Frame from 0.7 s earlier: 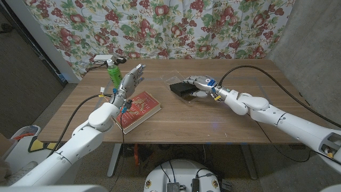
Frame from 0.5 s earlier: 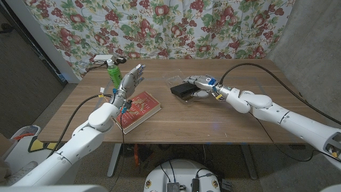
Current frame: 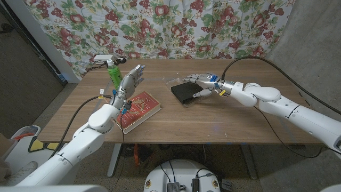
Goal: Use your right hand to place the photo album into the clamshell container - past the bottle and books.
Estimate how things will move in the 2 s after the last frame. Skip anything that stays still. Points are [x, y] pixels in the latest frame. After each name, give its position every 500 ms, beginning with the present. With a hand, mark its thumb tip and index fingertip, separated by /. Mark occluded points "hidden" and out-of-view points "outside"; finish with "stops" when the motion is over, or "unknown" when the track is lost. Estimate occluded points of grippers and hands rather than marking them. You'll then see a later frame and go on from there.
right robot hand: [193, 96]/[183, 79] [191, 91]/[184, 75] [189, 86]/[185, 71] [188, 77]/[186, 64] [187, 67]/[187, 57]

